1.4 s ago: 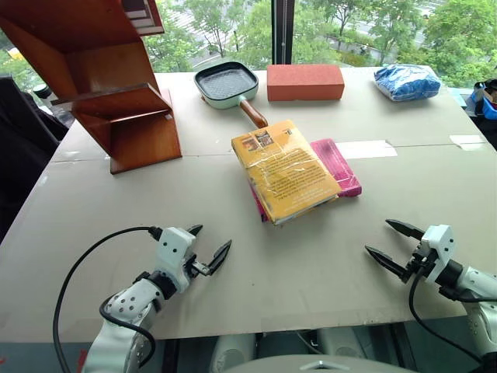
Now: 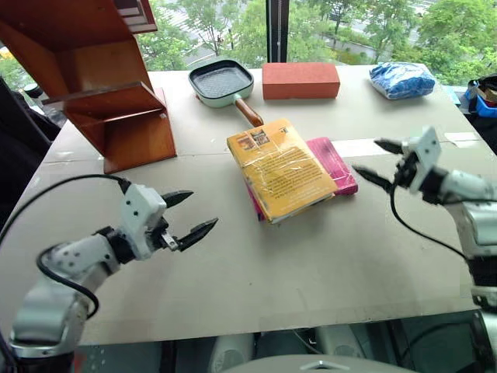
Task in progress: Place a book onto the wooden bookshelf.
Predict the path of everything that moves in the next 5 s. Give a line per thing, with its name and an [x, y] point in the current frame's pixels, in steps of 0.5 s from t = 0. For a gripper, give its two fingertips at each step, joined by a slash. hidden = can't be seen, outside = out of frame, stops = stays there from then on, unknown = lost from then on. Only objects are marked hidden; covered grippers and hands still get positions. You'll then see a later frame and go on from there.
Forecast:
yellow book: [283, 170] [273, 175] [260, 181] [258, 182] [258, 182] [262, 181] [245, 118] [165, 31] [119, 23] [123, 46] [137, 56]
left gripper: [193, 192]/[218, 218] [190, 183]/[212, 214] [188, 181]/[209, 212] [196, 193]/[217, 207] [217, 200]/[229, 198] [236, 191]/[243, 183] [229, 136]/[235, 127] outside [68, 31]/[64, 3] [82, 29]/[83, 16] [118, 21]/[138, 52]
right gripper: [374, 141]/[352, 166] [329, 139]/[319, 150] [290, 154]/[287, 158] [318, 148]/[310, 162] [344, 165]/[333, 202] [355, 169]/[340, 211] [359, 145]/[341, 186] [341, 97]/[327, 132] [325, 71]/[308, 103] [329, 71]/[305, 103] [336, 86]/[312, 119]

